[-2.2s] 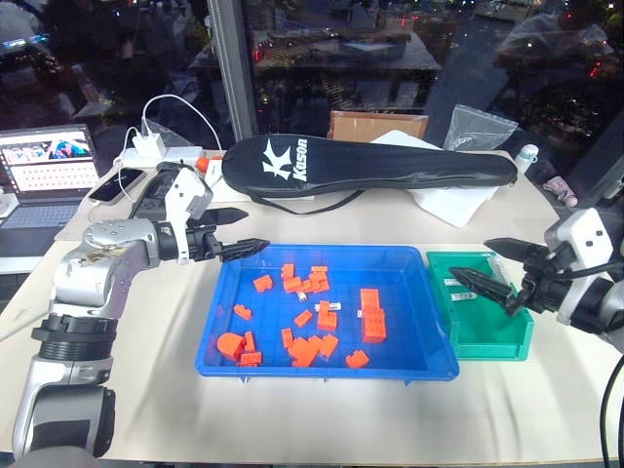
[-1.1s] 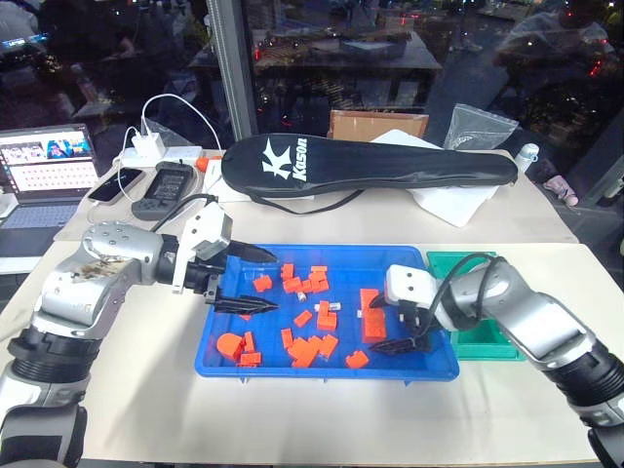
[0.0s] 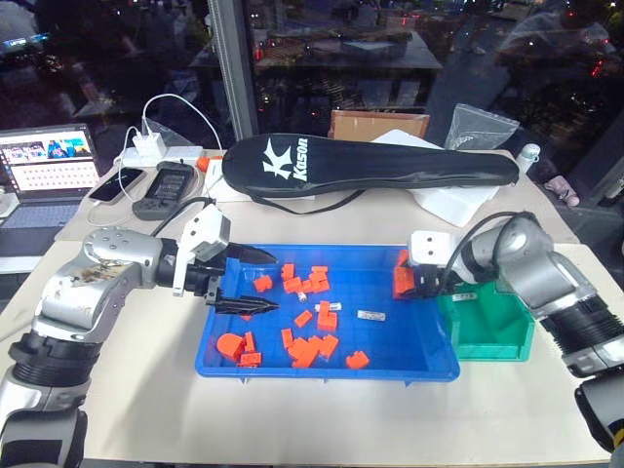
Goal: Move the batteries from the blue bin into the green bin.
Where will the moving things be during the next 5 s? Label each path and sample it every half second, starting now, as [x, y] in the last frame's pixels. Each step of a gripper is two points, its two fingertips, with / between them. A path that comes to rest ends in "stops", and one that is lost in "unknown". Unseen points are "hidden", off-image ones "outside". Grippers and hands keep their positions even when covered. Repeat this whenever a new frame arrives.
white battery: [371, 315] [371, 315] [371, 315] [426, 289] [494, 256] hidden hidden hidden [461, 316] hidden hidden
left gripper: [277, 260]/[280, 306] [275, 262]/[278, 308] [276, 263]/[279, 309] [285, 258]/[288, 304] [295, 251]/[297, 298] [288, 254]/[291, 301] [275, 262]/[278, 308] [261, 270]/[265, 315] [261, 273]/[266, 318] [264, 272]/[268, 317] [268, 271]/[270, 316]
right gripper: [401, 264]/[402, 294] [370, 271]/[375, 312] [374, 292]/[372, 328] [431, 279]/[429, 301] [499, 255]/[499, 264] [469, 271]/[466, 286] [407, 271]/[403, 298] [344, 272]/[340, 311] [343, 275]/[345, 314] [331, 288]/[335, 323] [321, 308]/[323, 331]

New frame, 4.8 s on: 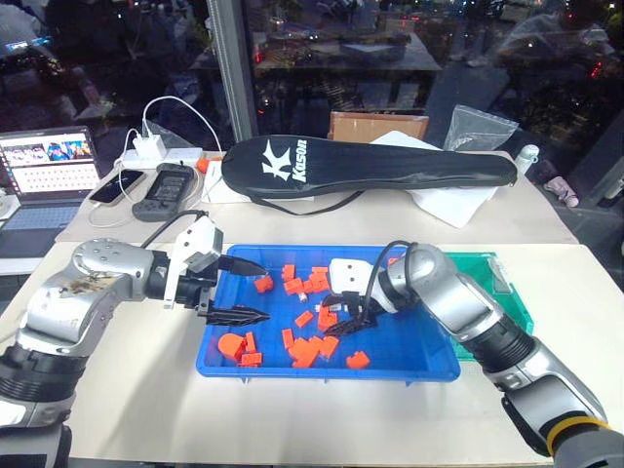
orange stepped block: [327, 317] [327, 320] [371, 326] [394, 325] stops
white battery: [329, 307] hidden [329, 312] [329, 312] [330, 308] [337, 305] [499, 257] [471, 299] hidden hidden hidden
left gripper: [267, 272]/[270, 317] [268, 270]/[271, 315] [271, 271]/[274, 316] [273, 267]/[275, 311] [264, 274]/[267, 318] [266, 274]/[270, 318] [300, 244]/[303, 288] [294, 240]/[301, 280] [270, 248]/[280, 287] [245, 254]/[259, 292] [225, 258]/[242, 296]
right gripper: [321, 303]/[325, 332] [322, 315]/[322, 330] [367, 320]/[369, 334] [336, 269]/[334, 304] [335, 294]/[331, 312] [344, 299]/[342, 309] [511, 259]/[508, 267] [495, 278]/[485, 294] [432, 264]/[425, 293] [364, 268]/[361, 299] [308, 276]/[311, 298]

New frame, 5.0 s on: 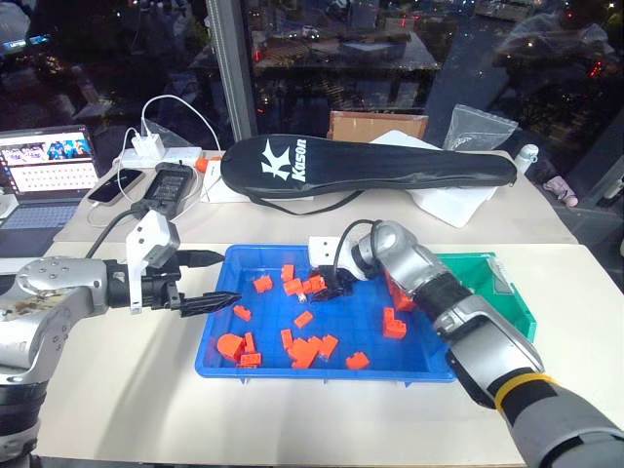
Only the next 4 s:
long zigzag orange block: [305, 287] [319, 284] [367, 287] [372, 287] hidden hidden [373, 287] stops
white battery: [300, 291] [300, 291] [300, 291] [300, 291] [304, 289] [310, 287] [378, 234] [477, 282] [472, 304]
left gripper: [225, 258]/[242, 296] [231, 257]/[247, 295] [250, 253]/[263, 290] [241, 253]/[255, 290] [234, 253]/[249, 290] [237, 249]/[253, 286] [278, 210]/[293, 247] [290, 199]/[310, 233] [283, 206]/[301, 242]
right gripper: [308, 276]/[311, 298] [326, 276]/[325, 290] [372, 280]/[371, 294] [309, 255]/[297, 277] [298, 266]/[292, 287] [308, 283]/[308, 291] [381, 230]/[373, 240] [481, 273]/[469, 284] [488, 267]/[458, 293]

